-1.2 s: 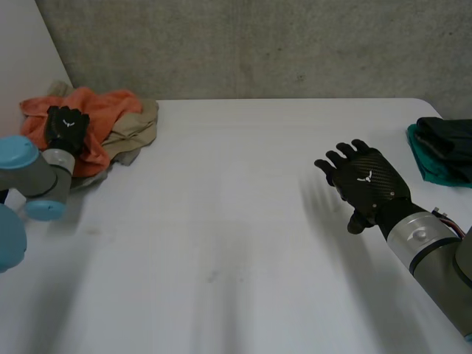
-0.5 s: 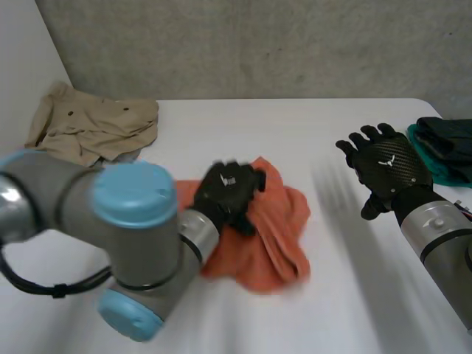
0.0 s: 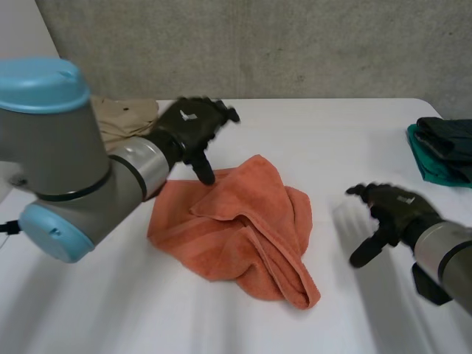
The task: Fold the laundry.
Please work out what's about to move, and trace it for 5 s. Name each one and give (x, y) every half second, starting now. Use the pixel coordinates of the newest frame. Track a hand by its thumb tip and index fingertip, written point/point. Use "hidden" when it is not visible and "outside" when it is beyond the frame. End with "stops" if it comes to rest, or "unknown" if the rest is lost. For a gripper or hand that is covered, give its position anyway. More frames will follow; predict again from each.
orange towel: (240, 229) (240, 224) (306, 157) (309, 155) (291, 175) (273, 194) (264, 195) (258, 192) (269, 184) (280, 86) (278, 138)
left robot hand: (209, 181)/(237, 119) (223, 178)/(239, 155) (194, 93)/(200, 71) (188, 99)/(194, 78) (191, 130)/(197, 112) (193, 162)/(200, 146) (192, 166)/(199, 150) (190, 164)/(197, 148) (163, 140)/(169, 124) outside (156, 186)/(162, 169)
right robot hand: (355, 263)/(348, 192) (322, 229)/(316, 200) (326, 105)/(318, 78) (334, 111)/(325, 70) (342, 154)/(332, 97) (350, 196)/(340, 124) (336, 213)/(329, 164) (317, 225)/(313, 209) (382, 147)/(373, 131) outside (365, 197)/(347, 179)

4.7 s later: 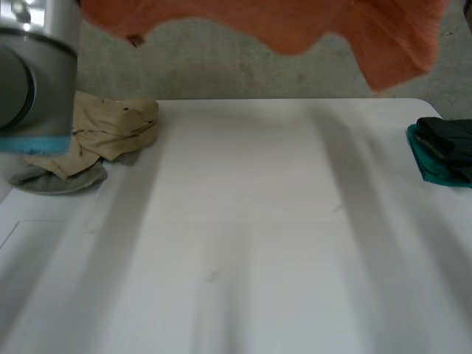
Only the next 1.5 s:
orange towel: (277, 18) (282, 181) (295, 188) (295, 187)
left robot hand: outside (157, 184)/(162, 167) (159, 176)/(164, 157) (156, 176)/(162, 156)
right robot hand: outside (371, 202)/(356, 175) (394, 230)/(387, 171) (381, 257)/(375, 218)

